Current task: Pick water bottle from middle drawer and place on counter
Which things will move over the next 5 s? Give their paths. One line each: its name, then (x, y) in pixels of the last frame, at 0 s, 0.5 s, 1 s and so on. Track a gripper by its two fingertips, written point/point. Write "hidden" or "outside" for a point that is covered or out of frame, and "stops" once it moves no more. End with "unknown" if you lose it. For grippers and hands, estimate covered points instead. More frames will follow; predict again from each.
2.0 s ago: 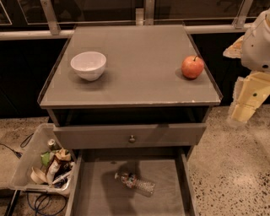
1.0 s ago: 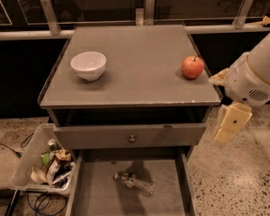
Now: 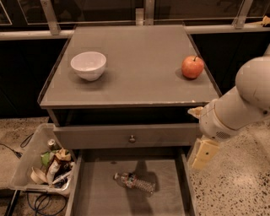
white robot gripper with yellow fingers: (188, 111)/(194, 170) (186, 112)/(192, 172) (180, 122)/(184, 182) (170, 134)/(174, 194) (159, 148)/(162, 208) (158, 150)/(160, 208) (158, 153)/(159, 208) (155, 157)/(154, 208) (149, 162)/(148, 211) (146, 165)/(143, 212) (148, 164)/(142, 208)

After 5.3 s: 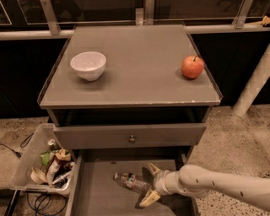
clear plastic water bottle: (135, 183) (135, 183) (135, 183) (135, 183) (136, 183) (140, 178) (146, 175) (149, 170) (154, 162) (166, 147) (170, 143)
white robot gripper with yellow fingers: (149, 164)/(141, 205) (150, 167)/(139, 207) (147, 171)/(138, 202) (143, 175)/(138, 196) (143, 176)/(139, 193) (148, 172)/(145, 190) (155, 167)/(154, 186) (159, 162)/(157, 183) (165, 153)/(162, 176) (176, 139)/(174, 161) (181, 135)/(178, 156)

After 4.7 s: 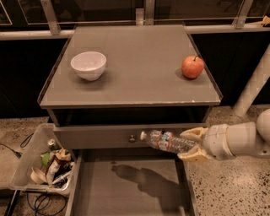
clear plastic water bottle: (170, 143) (168, 143) (162, 133) (158, 118) (155, 104) (149, 86) (138, 59) (137, 57) (138, 60) (140, 66) (139, 69)
white robot gripper with yellow fingers: (180, 135)/(178, 156) (178, 135)/(176, 156) (173, 123)/(171, 146) (169, 107)/(167, 133) (166, 93)/(164, 119) (161, 75)/(158, 101) (150, 49)/(144, 73) (151, 51)/(142, 71) (151, 55)/(141, 73) (152, 62)/(142, 77) (151, 66)/(140, 79)

